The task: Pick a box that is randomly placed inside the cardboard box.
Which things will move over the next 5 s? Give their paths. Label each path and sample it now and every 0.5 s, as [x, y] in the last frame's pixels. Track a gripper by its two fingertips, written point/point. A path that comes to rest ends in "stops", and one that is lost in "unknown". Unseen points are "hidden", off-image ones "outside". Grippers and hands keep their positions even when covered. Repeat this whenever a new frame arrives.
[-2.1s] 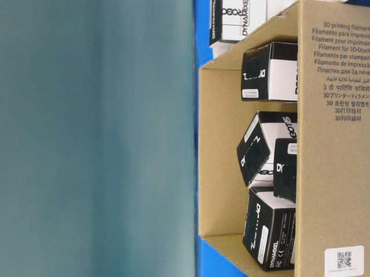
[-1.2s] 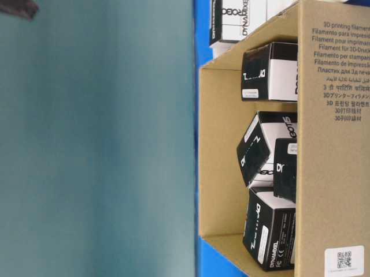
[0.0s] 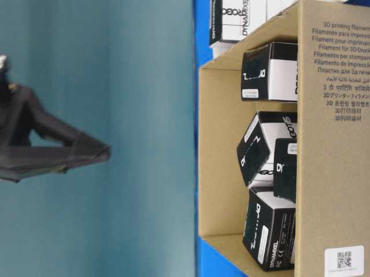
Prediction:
black robot gripper: [110, 151]/[108, 156] [101, 158]/[98, 163] [154, 144]/[145, 162] [203, 132]/[187, 162] [233, 127]/[207, 165] [260, 131]/[231, 168] [265, 136]/[239, 172] [272, 138]/[246, 171] [281, 134]/[251, 169] [303, 118]/[261, 160] [302, 122]/[258, 163]

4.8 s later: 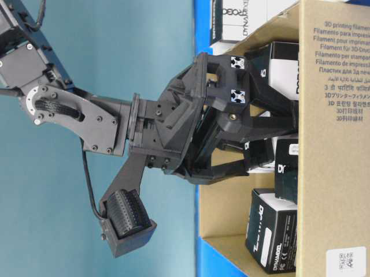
black and white Dynamixel box: [276, 143] [259, 150] [178, 95] [97, 40] [125, 2] [202, 1] [248, 5] [260, 8] [262, 9] stops
black robot gripper: [310, 117]/[265, 160] [290, 130]/[246, 167] [209, 74]/[170, 110] [127, 17]/[93, 53] [140, 0]/[111, 2] [226, 0]/[194, 0] [266, 0]/[234, 4] [274, 0]/[245, 9] [277, 0]/[248, 14] [189, 7]/[172, 22] outside

